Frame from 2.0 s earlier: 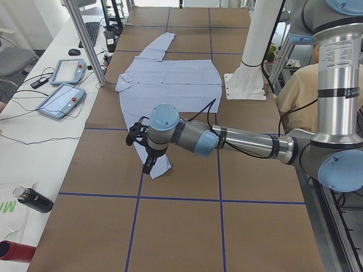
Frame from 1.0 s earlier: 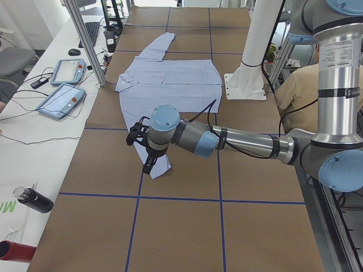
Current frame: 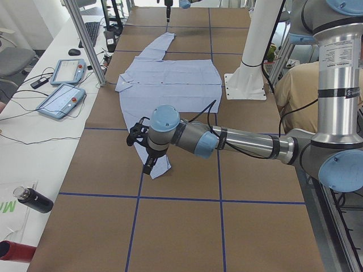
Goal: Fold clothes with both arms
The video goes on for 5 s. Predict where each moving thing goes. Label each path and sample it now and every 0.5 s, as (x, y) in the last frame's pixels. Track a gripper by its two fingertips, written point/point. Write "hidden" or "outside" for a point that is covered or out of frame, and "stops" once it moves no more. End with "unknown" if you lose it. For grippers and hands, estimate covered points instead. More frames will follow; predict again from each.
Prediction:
robot's left gripper: (148, 170)/(157, 152) (148, 170)/(157, 152) (147, 168)/(156, 151) (147, 168)/(156, 150) (147, 168)/(156, 150) (147, 168)/(156, 150) (147, 168)/(156, 151) (147, 167)/(156, 150) (147, 168)/(156, 150) (146, 167)/(156, 149) (142, 163)/(153, 146)
robot's right gripper: (169, 24)/(170, 20) (169, 32)/(174, 29) (170, 35)/(176, 32) (171, 36)/(176, 33) (172, 36)/(175, 35) (172, 35)/(172, 35) (159, 36)/(160, 36) (150, 51)/(151, 51) (148, 68)/(148, 67) (148, 76)/(148, 76) (149, 83)/(152, 80)

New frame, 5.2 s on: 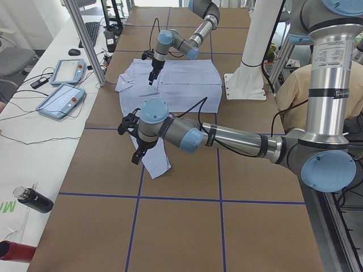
robot's left gripper: (139, 161)/(150, 145) (135, 161)/(145, 144) (136, 157)/(146, 140) (130, 156)/(139, 139) (127, 146)/(136, 130) (126, 151)/(135, 135) (137, 173)/(143, 156) (152, 178)/(154, 161) (160, 179)/(160, 163) (162, 177)/(161, 162) (166, 175)/(165, 160)
robot's right gripper: (150, 85)/(154, 80) (154, 83)/(159, 75) (156, 77)/(160, 69) (156, 71)/(161, 62) (157, 63)/(161, 54) (155, 49)/(157, 40) (152, 42)/(155, 35) (153, 42)/(155, 35) (154, 43)/(156, 37) stops

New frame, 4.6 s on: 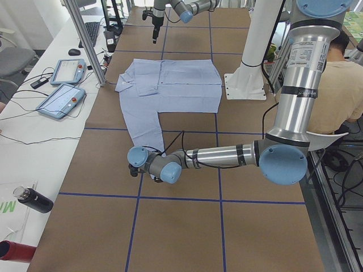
light blue shirt: (162, 98) (162, 98) (162, 97) (162, 97) (164, 94) (165, 90) (167, 88) stops
robot's left gripper: (163, 176)/(162, 161) (167, 175)/(166, 160) (169, 172)/(168, 164) (167, 160)/(167, 160) (152, 128)/(152, 128) (147, 91)/(147, 91) (154, 66)/(153, 66) (158, 55)/(158, 55) (159, 54)/(159, 54) (162, 56)/(157, 48) (166, 55)/(160, 43)
robot's right gripper: (155, 44)/(157, 38) (155, 44)/(157, 38) (155, 44)/(157, 38) (155, 44)/(158, 38) (156, 41)/(158, 35) (156, 36)/(158, 30) (157, 32)/(159, 25) (158, 31)/(159, 25) (158, 31)/(160, 25) (158, 32)/(160, 26) (168, 40)/(172, 35)

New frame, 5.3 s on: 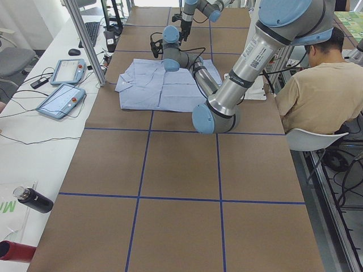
robot's left gripper: (170, 60)/(165, 47) (166, 71)/(165, 57) (163, 73)/(164, 57) (163, 71)/(164, 55) (163, 71)/(164, 55) (163, 72)/(164, 56) (163, 72)/(164, 56) (164, 73)/(164, 58) (170, 82)/(169, 67) (197, 94)/(193, 81) (211, 100)/(206, 88)
robot's right gripper: (178, 45)/(183, 41) (193, 51)/(199, 48) (203, 55)/(209, 52) (206, 58)/(212, 56) (207, 61)/(213, 58) (208, 62)/(212, 60) (208, 62)/(211, 60) (209, 61)/(210, 61) stops

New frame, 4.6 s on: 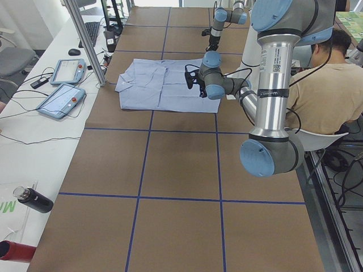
light blue shirt: (169, 86) (169, 86) (169, 86) (169, 86) (169, 86) (169, 86) (169, 86) (169, 86) (168, 85) (167, 84) (161, 84)
robot's left gripper: (202, 96)/(198, 84) (214, 103)/(208, 91) (214, 110)/(209, 101) (217, 112)/(213, 104) (219, 114)/(215, 106) (219, 114)/(214, 107) (218, 114)/(213, 107) (217, 114)/(213, 107) (215, 111)/(214, 108) (216, 100)/(216, 100) (206, 88)/(206, 88)
robot's right gripper: (209, 59)/(209, 59) (209, 59)/(209, 59) (209, 59)/(209, 59) (209, 59)/(209, 59) (209, 59)/(209, 59) (209, 58)/(209, 58) (208, 58)/(209, 58) (208, 58)/(209, 58) (208, 58)/(209, 58) (207, 57)/(207, 57) (198, 48)/(198, 48)

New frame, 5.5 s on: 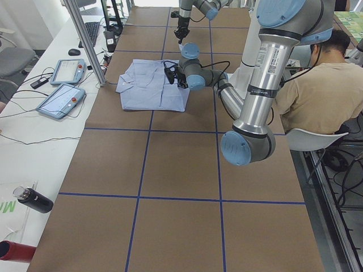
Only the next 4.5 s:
light blue shirt: (155, 84) (152, 84) (149, 84) (146, 84) stops
robot's left gripper: (180, 86)/(180, 85) (160, 90)/(160, 90) (145, 94)/(145, 94) (132, 97)/(132, 97) (127, 101)/(127, 101) (127, 103)/(126, 101) (127, 103)/(126, 98) stops
robot's right gripper: (181, 44)/(181, 44) (161, 40)/(161, 40) (149, 44)/(149, 44) (142, 50)/(142, 50) (142, 52)/(142, 52) (141, 54)/(142, 54) (138, 55)/(143, 53) (152, 55)/(159, 54) (164, 58)/(172, 57) (167, 60)/(173, 60)

